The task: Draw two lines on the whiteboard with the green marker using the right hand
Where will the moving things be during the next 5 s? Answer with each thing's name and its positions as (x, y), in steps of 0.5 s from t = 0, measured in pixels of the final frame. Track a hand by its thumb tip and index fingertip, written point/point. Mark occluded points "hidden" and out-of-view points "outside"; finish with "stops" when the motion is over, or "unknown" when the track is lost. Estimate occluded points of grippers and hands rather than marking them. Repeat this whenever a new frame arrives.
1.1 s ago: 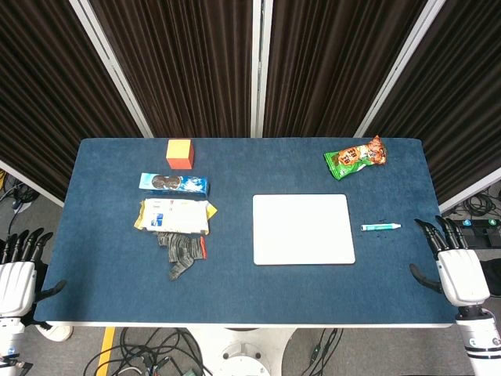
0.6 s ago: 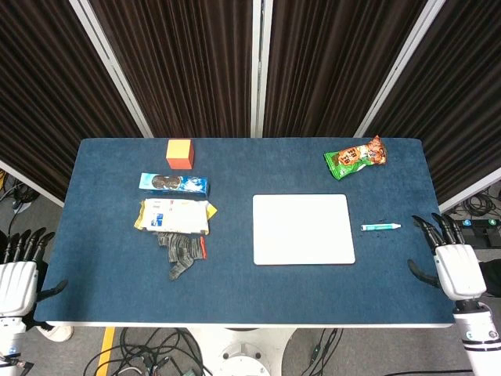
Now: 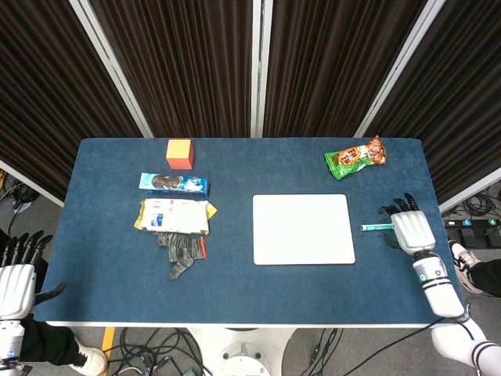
green marker: (380, 226) (380, 226) (380, 226) (380, 226) (377, 223) (319, 217) (293, 211) (286, 213) (286, 214) (305, 217) (289, 221)
right robot hand: (385, 234)/(380, 211) (375, 233)/(370, 215) (372, 232)/(367, 215) (371, 232)/(366, 216) (371, 230)/(363, 213) (316, 219)/(313, 210) (292, 210)/(291, 203) (285, 211)/(285, 204) (286, 211)/(286, 206) (306, 216)/(305, 209) (289, 220)/(289, 213)

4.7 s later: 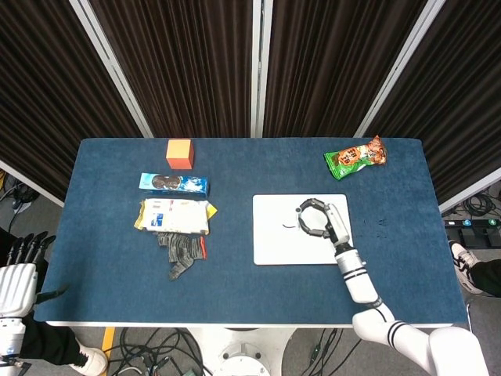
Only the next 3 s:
green marker: (299, 219) (280, 222) (303, 223) (326, 220) (338, 219) (337, 219) (333, 220)
right robot hand: (300, 219)/(300, 211) (280, 221)/(279, 215) (302, 221)/(301, 215) (323, 219)/(323, 211) (329, 225)/(324, 213) (325, 229)/(320, 215) (346, 230)/(335, 207)

